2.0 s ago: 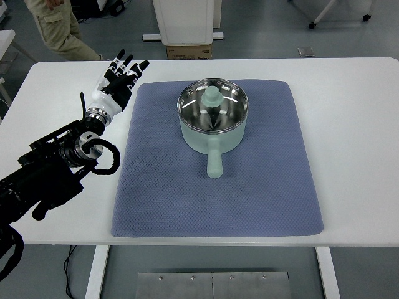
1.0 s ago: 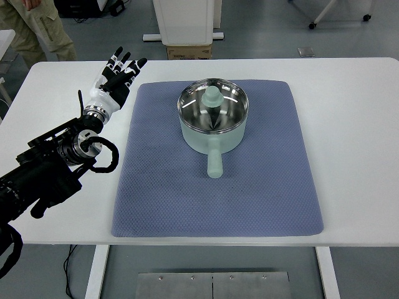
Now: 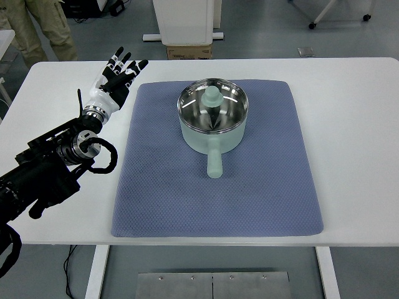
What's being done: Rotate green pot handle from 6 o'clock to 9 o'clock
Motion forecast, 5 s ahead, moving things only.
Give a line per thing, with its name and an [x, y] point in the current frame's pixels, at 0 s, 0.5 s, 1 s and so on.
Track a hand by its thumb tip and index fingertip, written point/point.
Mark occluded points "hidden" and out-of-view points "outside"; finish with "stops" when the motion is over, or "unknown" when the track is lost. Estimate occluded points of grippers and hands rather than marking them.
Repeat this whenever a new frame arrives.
black and white robot hand: [147, 62]/[122, 48] [126, 44]/[99, 27] [126, 21]/[100, 9] [159, 5]/[139, 0] [198, 9]/[186, 0] [230, 60]/[261, 1] [225, 126]/[291, 65] [203, 159]/[277, 129] [188, 175]/[258, 159] [177, 184]/[244, 178] [169, 186]/[234, 185]

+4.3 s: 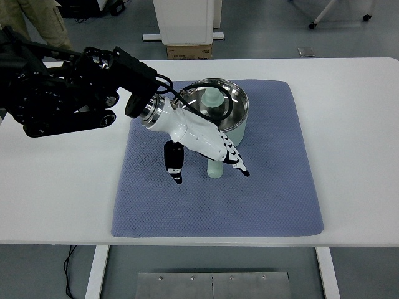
green pot with lid: [213, 119] [212, 119] [211, 119] [211, 119] [208, 119] [205, 118] [203, 117] [202, 116] stops
black and white robot hand: [180, 183]/[248, 175] [173, 185]/[239, 182] [165, 186]/[229, 189] [158, 188]/[219, 196] [132, 176]/[191, 189] [113, 168]/[171, 182] [104, 157]/[162, 171] [96, 149]/[154, 162] [89, 148]/[147, 161] [84, 143]/[141, 155] [82, 138]/[139, 149]

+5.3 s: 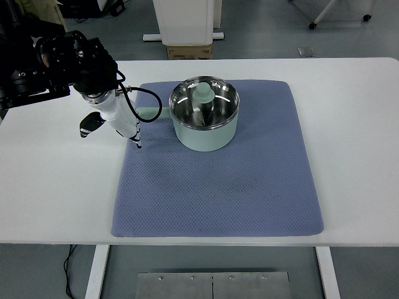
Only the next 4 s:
black and white robot hand: [83, 136]/[140, 148] [135, 153]/[197, 153] [186, 170]/[254, 157] [206, 124]/[247, 99] [219, 64]/[226, 26] [188, 36]/[179, 0] [134, 27]/[118, 0] [139, 59]/[123, 34] [132, 71]/[117, 47]
bystander's hand: outside outside outside outside outside outside [18, 5]/[18, 10] [39, 15]/[40, 21] [43, 22]/[42, 28]

